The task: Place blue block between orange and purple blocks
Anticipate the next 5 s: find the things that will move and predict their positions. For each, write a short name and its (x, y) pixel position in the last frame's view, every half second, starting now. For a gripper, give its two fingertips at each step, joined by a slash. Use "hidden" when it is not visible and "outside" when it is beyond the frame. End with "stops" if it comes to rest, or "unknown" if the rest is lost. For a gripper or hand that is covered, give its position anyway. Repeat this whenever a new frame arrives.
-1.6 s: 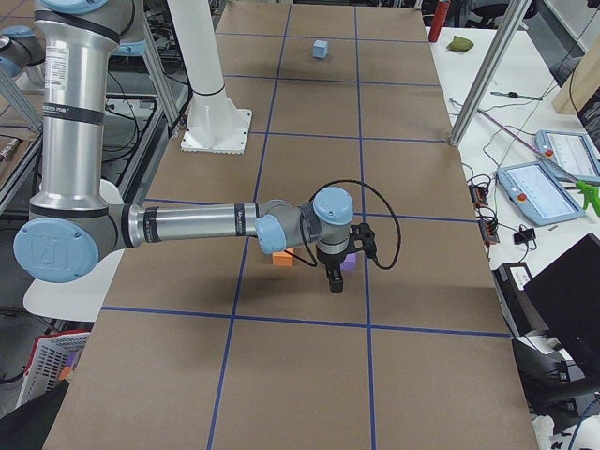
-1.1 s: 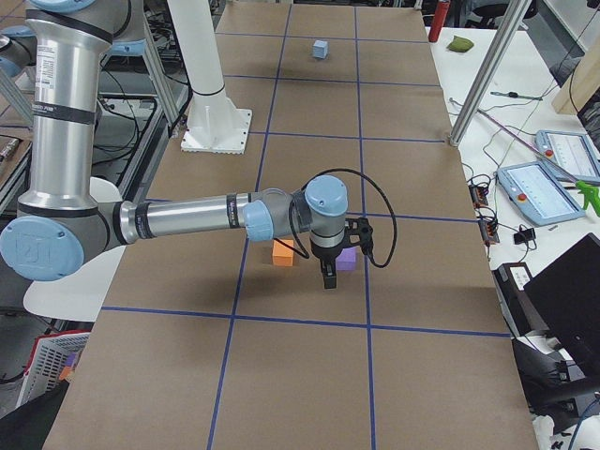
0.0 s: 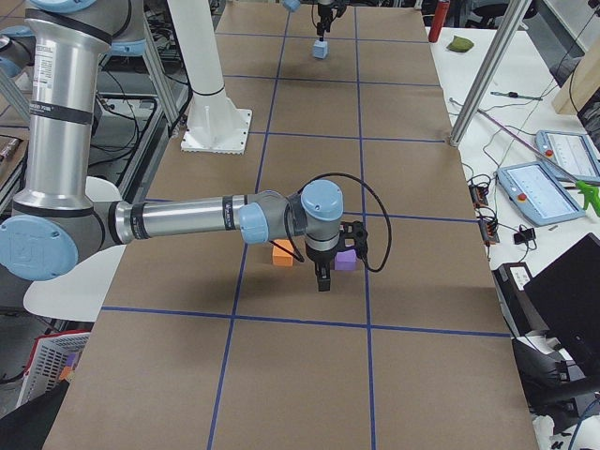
light blue block: (320, 50) (320, 52) (321, 54) (319, 74) (314, 110) (312, 138) (312, 150) stops
robot's left gripper: (329, 29)/(323, 37) (323, 38)/(317, 47) (325, 43)/(319, 52) (328, 61)/(326, 66) (315, 101)/(315, 105) (315, 140)/(315, 146) (314, 148)/(315, 154) (313, 147)/(314, 155) (319, 129)/(321, 138) (316, 91)/(318, 99) (319, 65)/(319, 72)
robot's right gripper: (319, 257)/(323, 286) (319, 256)/(323, 286) (318, 257)/(322, 286) (318, 256)/(322, 286) (318, 259)/(322, 288) (320, 258)/(324, 287) (320, 257)/(324, 286) (320, 256)/(324, 285) (321, 253)/(327, 282) (325, 244)/(334, 271) (324, 214)/(333, 239)

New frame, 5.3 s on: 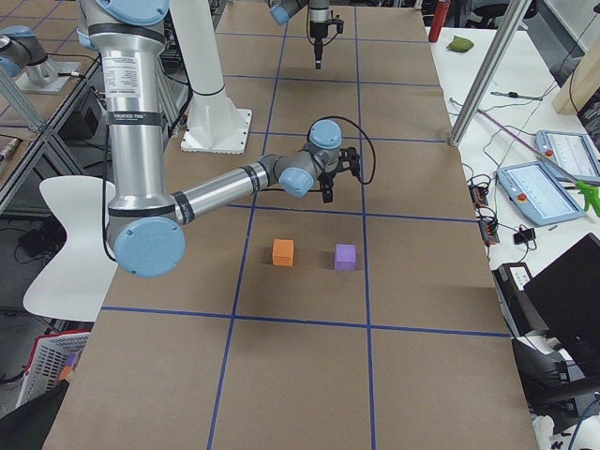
light blue block: hidden hidden hidden (312, 154) (315, 154) (317, 157) (315, 197) (314, 236) (314, 252) stops
robot's right gripper: (321, 179)/(326, 202) (314, 141)/(314, 160) (312, 138)/(311, 155) (313, 145)/(313, 161) (311, 151)/(311, 165) (318, 152)/(317, 163) (323, 190)/(322, 203) (313, 235)/(312, 250) (315, 248)/(313, 263) stops

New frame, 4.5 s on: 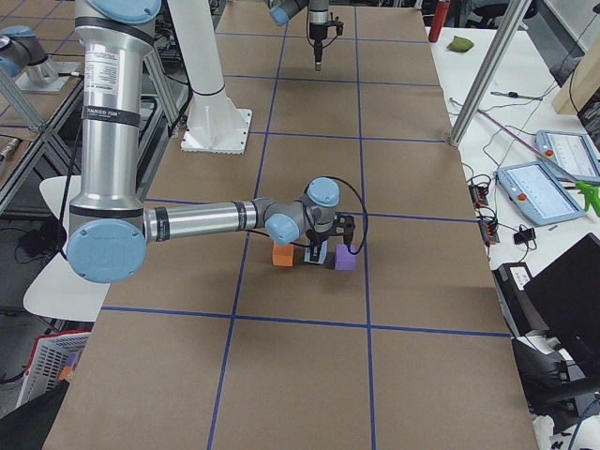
robot's left gripper: (318, 62)/(318, 69) (318, 62)/(318, 69) (318, 62)/(318, 69) (318, 62)/(318, 69) (319, 62)/(319, 68) (322, 45)/(323, 51) (324, 20)/(321, 28) outside/(322, 2) stops
robot's right gripper: (315, 245)/(314, 260) (315, 246)/(313, 260) (315, 248)/(314, 262) (315, 249)/(314, 263) (316, 240)/(314, 264) (314, 234)/(312, 259) (318, 234)/(315, 263) (315, 249)/(315, 279) (311, 260)/(313, 291) stops

